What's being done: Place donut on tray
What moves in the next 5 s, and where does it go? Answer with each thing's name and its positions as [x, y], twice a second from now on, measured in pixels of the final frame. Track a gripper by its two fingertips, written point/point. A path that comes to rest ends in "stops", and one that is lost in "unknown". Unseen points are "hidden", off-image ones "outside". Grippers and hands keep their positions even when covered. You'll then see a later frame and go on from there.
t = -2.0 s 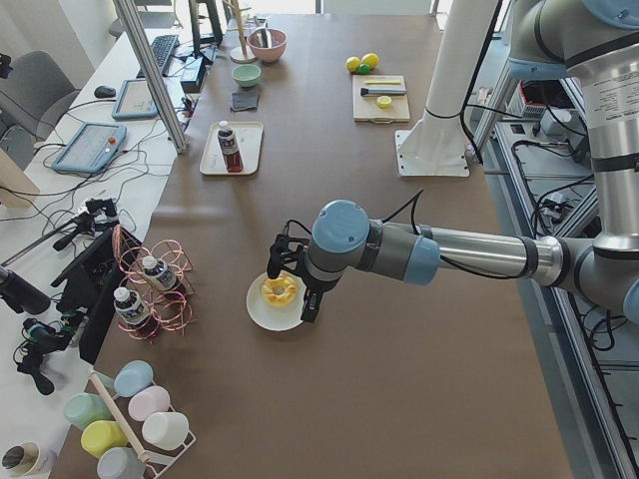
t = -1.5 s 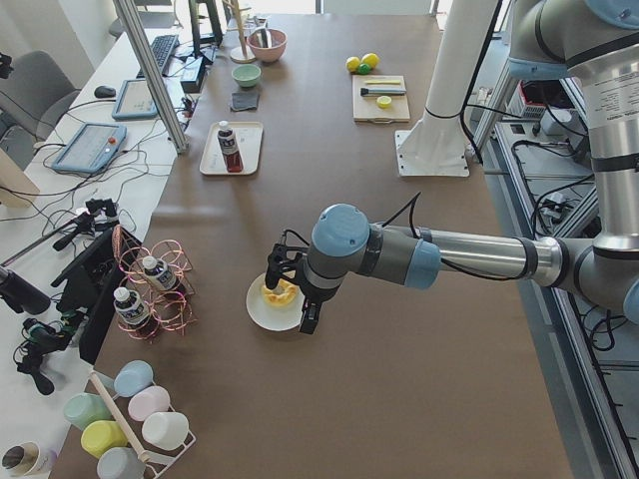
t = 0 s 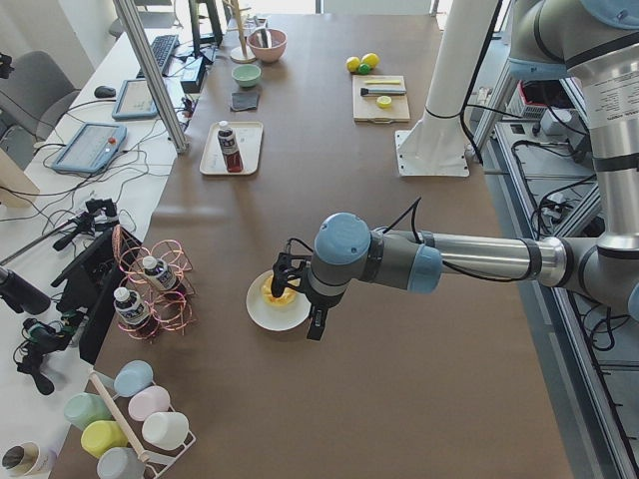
white round plate: [278, 300] [278, 300] [278, 300] [278, 300] [278, 300] [279, 300] [281, 298] [292, 275] [291, 225] [298, 166] [309, 117]
yellow glazed donut: [280, 290] [280, 290] hidden hidden hidden hidden hidden [292, 270] hidden hidden hidden
right gripper: [310, 338]/[318, 340] [308, 336]/[316, 337] [296, 341]/[304, 343] [284, 346]/[292, 348] [278, 346]/[286, 348] [273, 344]/[281, 347] [270, 340]/[277, 342] [271, 317]/[278, 319] [271, 263]/[278, 264] [279, 197]/[285, 198] [298, 139]/[304, 140]

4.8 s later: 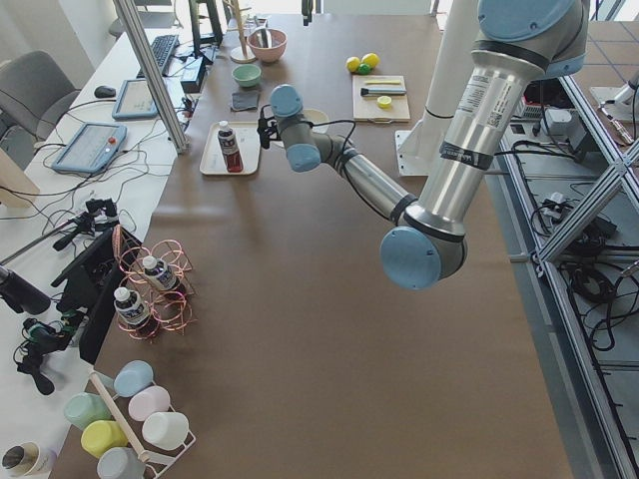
white round plate: [309, 124] [309, 107] [310, 94] [313, 87] [313, 90] [312, 93] [294, 99] [267, 108] [247, 119] [232, 134] [230, 135]
yellow glazed donut: hidden hidden [310, 90] [313, 84] [311, 88] [309, 92] [291, 98] [264, 106] [244, 116] [231, 129] [230, 130]
right gripper: [290, 149]/[296, 150] [309, 126]/[316, 127] [324, 109]/[330, 110] [330, 104]/[336, 105] [324, 107]/[331, 108] [318, 111]/[325, 111] [310, 120]/[317, 120] [301, 134]/[307, 134] [296, 148]/[302, 148] [296, 164]/[302, 164] [294, 173]/[300, 173]
left gripper: [305, 25]/[310, 22] [307, 47]/[314, 44] [311, 64]/[318, 61] [316, 71]/[322, 69] [317, 74]/[323, 72] [318, 77]/[324, 76] [303, 85]/[309, 85] [279, 97]/[285, 96] [261, 108]/[267, 109] [247, 121]/[254, 124] [251, 101]/[260, 103]

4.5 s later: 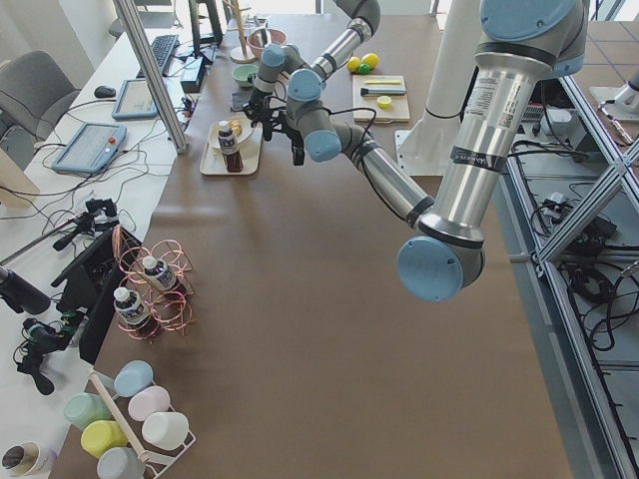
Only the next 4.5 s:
right gripper: [296, 165]/[302, 165] [294, 173]/[300, 173] [292, 182]/[299, 182] [287, 199]/[294, 200] [276, 234]/[285, 237] [272, 256]/[282, 260] [271, 273]/[281, 277] [271, 290]/[281, 293] [270, 304]/[280, 308] [270, 319]/[279, 323]
left gripper: [247, 122]/[253, 125] [251, 99]/[260, 101] [256, 77]/[268, 78] [269, 53]/[282, 52] [301, 27]/[308, 24] outside outside outside outside outside

